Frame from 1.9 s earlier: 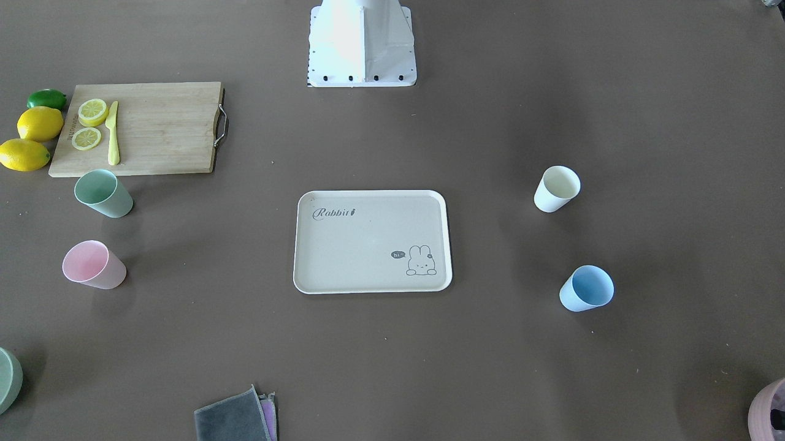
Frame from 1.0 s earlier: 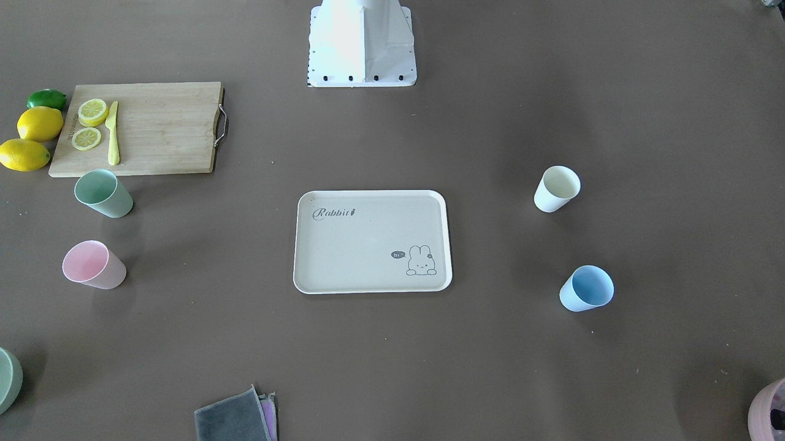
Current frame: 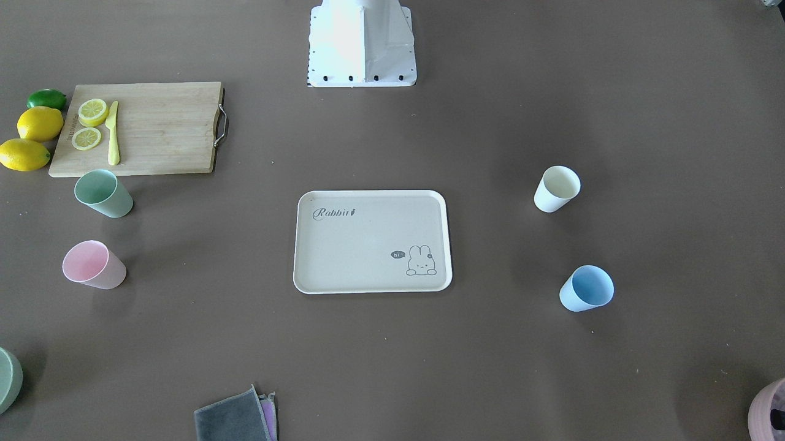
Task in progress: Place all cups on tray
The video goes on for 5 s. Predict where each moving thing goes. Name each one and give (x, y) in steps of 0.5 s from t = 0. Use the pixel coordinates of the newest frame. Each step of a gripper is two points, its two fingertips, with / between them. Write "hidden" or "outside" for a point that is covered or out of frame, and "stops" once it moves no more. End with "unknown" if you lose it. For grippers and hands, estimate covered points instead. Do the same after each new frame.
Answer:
cream white cup: (557, 189) (557, 189) (557, 189) (557, 189) (557, 189) (541, 190) (498, 195) (455, 200) (426, 203) stops
robot's left gripper: outside outside/(757, 153) (683, 191)/(638, 176) (616, 200)/(575, 189) (597, 203)/(560, 192) (575, 200)/(553, 193) (539, 203)/(538, 202) (462, 206)/(461, 205) (437, 208)/(436, 207) (450, 208)/(425, 202) (563, 202)/(514, 188)
robot's right gripper: outside outside outside outside outside outside outside outside outside outside (27, 252)/outside

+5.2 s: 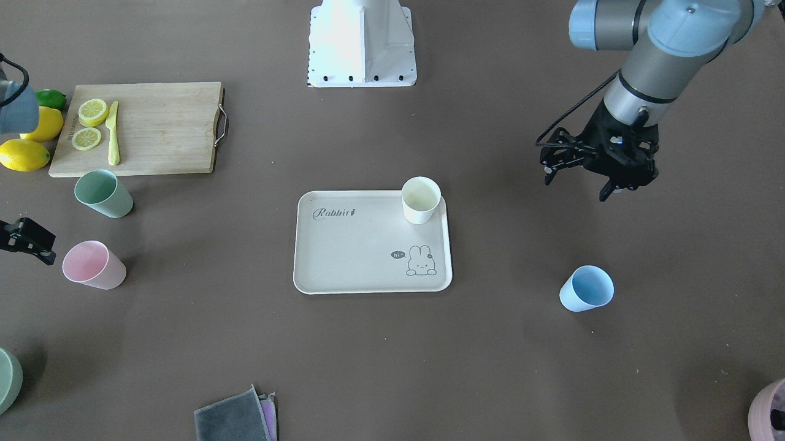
pink cup: (93, 265) (93, 265) (100, 264) (176, 260) (252, 256) (309, 254) (328, 255) stops
robot's left gripper: (601, 196)/(551, 180) (624, 192)/(573, 176) (624, 193)/(573, 177) (625, 193)/(574, 178) (625, 193)/(575, 178) (625, 194)/(574, 178) (624, 193)/(574, 178) (626, 200)/(576, 185) (650, 245)/(598, 234) (660, 306)/(609, 299) (645, 311)/(596, 303)
robot's right gripper: (54, 262)/outside (90, 263)/(40, 267) (88, 263)/(63, 265) (109, 274)/(107, 274) (221, 263)/(220, 263) (308, 245)/(307, 245) (319, 258)/(304, 253) (305, 257)/(257, 244) (193, 213)/(137, 206) (123, 177)/(63, 174) (113, 169)/(52, 167)

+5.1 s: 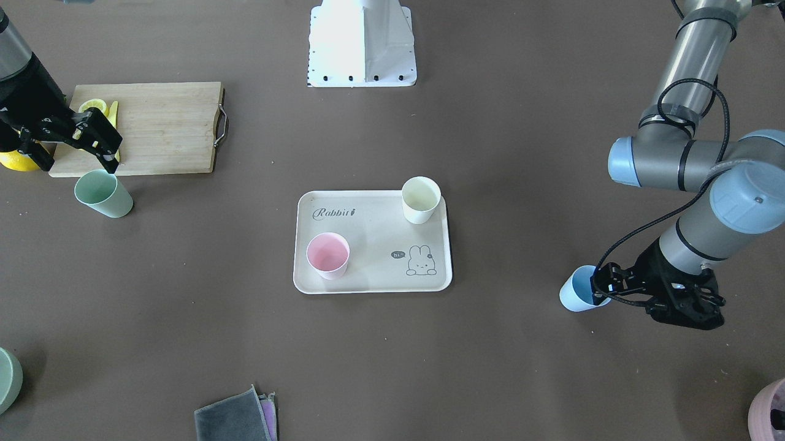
blue cup: (586, 288) (584, 288) (577, 287) (517, 273) (456, 259) (429, 253) (422, 252) (415, 251) stops
robot's left gripper: (643, 309)/(594, 301) (620, 295)/(576, 285) (594, 292)/(584, 290) (564, 293)/(563, 292) (471, 265)/(470, 265) (432, 252)/(431, 252) (439, 254)/(424, 252) (549, 246)/(499, 233) (653, 231)/(600, 212) (660, 230)/(607, 212) (661, 231)/(608, 213)
robot's right gripper: (113, 169)/(52, 167) (112, 170)/(52, 168) (112, 171)/(52, 169) (109, 171)/(49, 169) (84, 169)/(21, 169) (62, 166)/outside (59, 171)/outside (54, 165)/outside (72, 185)/(21, 188) (92, 194)/(48, 197) (99, 194)/(70, 196)

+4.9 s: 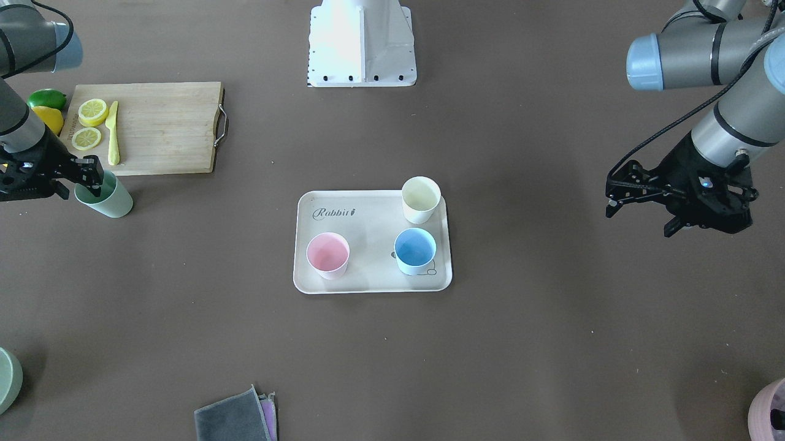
green cup: (103, 194) (154, 197) (205, 201) (282, 203) (301, 205) (320, 207) (329, 208) stops
robot's left gripper: (661, 231)/(608, 213) (661, 232)/(607, 214) (658, 232)/(605, 214) (656, 233)/(603, 216) (654, 234)/(601, 217) (658, 233)/(605, 216) (729, 216)/(674, 202) outside/(763, 153) outside outside outside
robot's right gripper: (99, 194)/(66, 196) (98, 198)/(96, 198) (179, 206)/(177, 206) (286, 203)/(284, 202) (318, 205)/(314, 204) (303, 223)/(265, 218) (161, 242)/(105, 243) outside outside outside outside

